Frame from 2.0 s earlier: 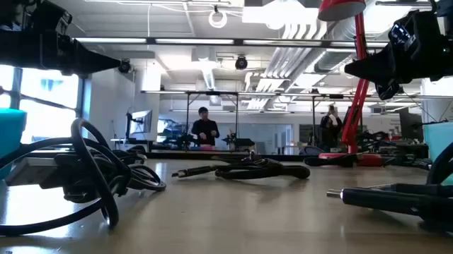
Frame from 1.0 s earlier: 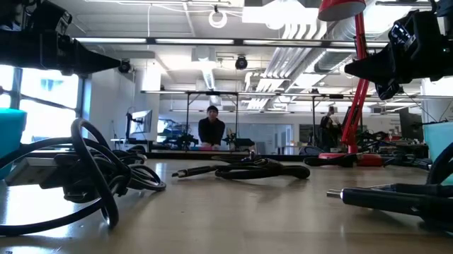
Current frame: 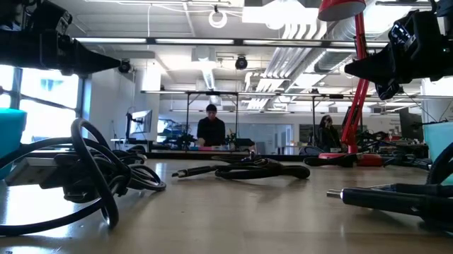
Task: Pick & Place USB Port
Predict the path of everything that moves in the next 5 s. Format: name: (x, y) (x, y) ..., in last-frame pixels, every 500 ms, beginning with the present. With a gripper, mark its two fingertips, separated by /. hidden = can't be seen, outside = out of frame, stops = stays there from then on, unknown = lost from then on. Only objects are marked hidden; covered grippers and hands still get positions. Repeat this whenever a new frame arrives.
thin black USB cable: (406, 162) (406, 162) (406, 162) (406, 162) (406, 162) (406, 162) (406, 162) (406, 162) (406, 162) (409, 157) (363, 67)
robot's left gripper: (120, 65)/(120, 65) (120, 66)/(120, 66) (120, 65)/(120, 65) (119, 63)/(119, 63) (120, 64)/(120, 64) (120, 65)/(120, 65) (120, 66)/(120, 66) (120, 66)/(120, 66) (120, 64)/(119, 64) (119, 61)/(118, 61) (116, 16)/(115, 15)
robot's right gripper: (343, 70)/(343, 70) (343, 50)/(343, 50) outside (367, 13)/(367, 13) (395, 84)/(401, 85) (394, 130)/(410, 130) (389, 148)/(405, 146) (398, 162)/(411, 155) (405, 167)/(407, 166) (410, 158)/(411, 157) (337, 60)/(338, 61)

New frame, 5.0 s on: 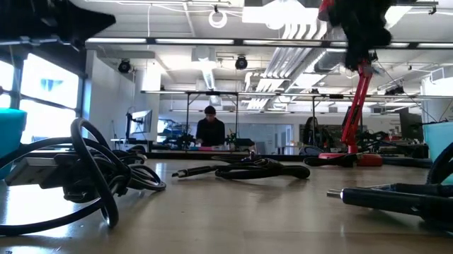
coiled black USB cable: (246, 170) (246, 170) (246, 170) (246, 170) (246, 170) (246, 170) (246, 170) (246, 170) (246, 170) (251, 170) (258, 169)
robot's left gripper: (116, 16)/(115, 15) outside outside outside outside outside outside outside outside outside outside
robot's right gripper: (337, 60)/(338, 61) outside outside outside outside outside outside (331, 14)/(324, 32) (313, 81)/(297, 87) (305, 160)/(286, 157) (285, 181)/(283, 180)

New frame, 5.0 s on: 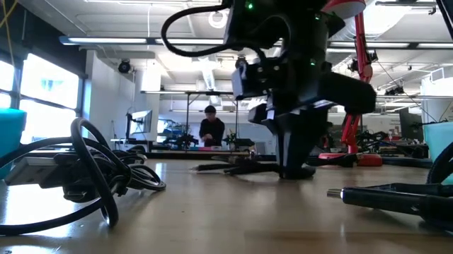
coiled black USB cable: (258, 169) (228, 75) (214, 4) (209, 8) hidden hidden hidden hidden hidden hidden hidden
robot's left gripper: outside outside outside outside/(190, 1) outside (120, 27)/(119, 27) outside outside outside outside outside
robot's right gripper: (285, 181)/(283, 180) (235, 50)/(235, 51) outside outside outside outside outside outside outside stops

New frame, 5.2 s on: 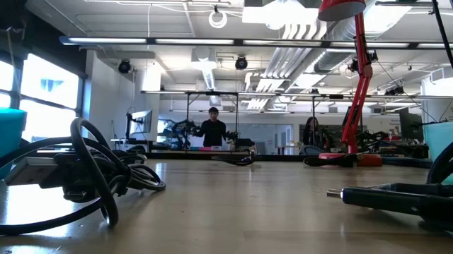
robot's left gripper: outside outside (12, 37)/outside (95, 50)/(87, 55) (127, 75)/(121, 77) (121, 111)/(122, 110) (114, 140)/(114, 142) (124, 143)/(124, 144) (120, 153)/(120, 154) (117, 156)/(117, 158) (118, 146)/(116, 149)
robot's right gripper: outside outside outside outside (250, 22)/(248, 25) (246, 18)/(244, 22) (245, 21)/(243, 25) (245, 22)/(243, 25) (244, 20)/(242, 24) (247, 22)/(245, 25) (248, 22)/(246, 25)

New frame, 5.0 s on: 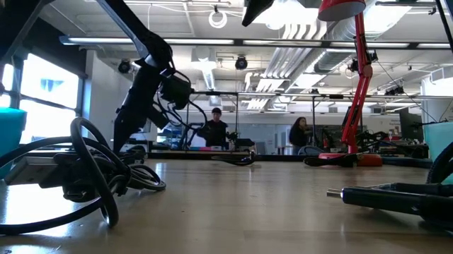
short black USB cable: (127, 156) (127, 156) (127, 156) (130, 156) (141, 137) (159, 91) (173, 54) hidden hidden hidden hidden
robot's left gripper: (118, 146)/(116, 149) (113, 145)/(112, 148) (111, 148)/(111, 148) (110, 148)/(110, 148) (125, 141)/(125, 141) (158, 113)/(158, 113) (176, 36)/(176, 36) outside outside outside outside
robot's right gripper: (248, 22)/(246, 25) (248, 20)/(245, 24) (248, 20)/(245, 24) (248, 19)/(245, 24) outside/(237, 1) outside outside outside outside outside outside

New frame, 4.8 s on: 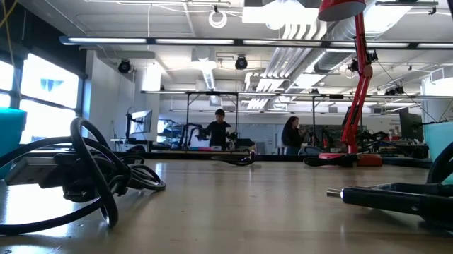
robot's left gripper: outside outside outside outside (204, 15)/(204, 15) (219, 19)/(219, 19) (213, 18)/(213, 18) (192, 17)/(192, 17) (163, 21)/(163, 21) (153, 36)/(153, 36) (145, 44)/(145, 44)
robot's right gripper: outside outside outside outside outside outside outside (422, 59)/(425, 87) outside outside outside

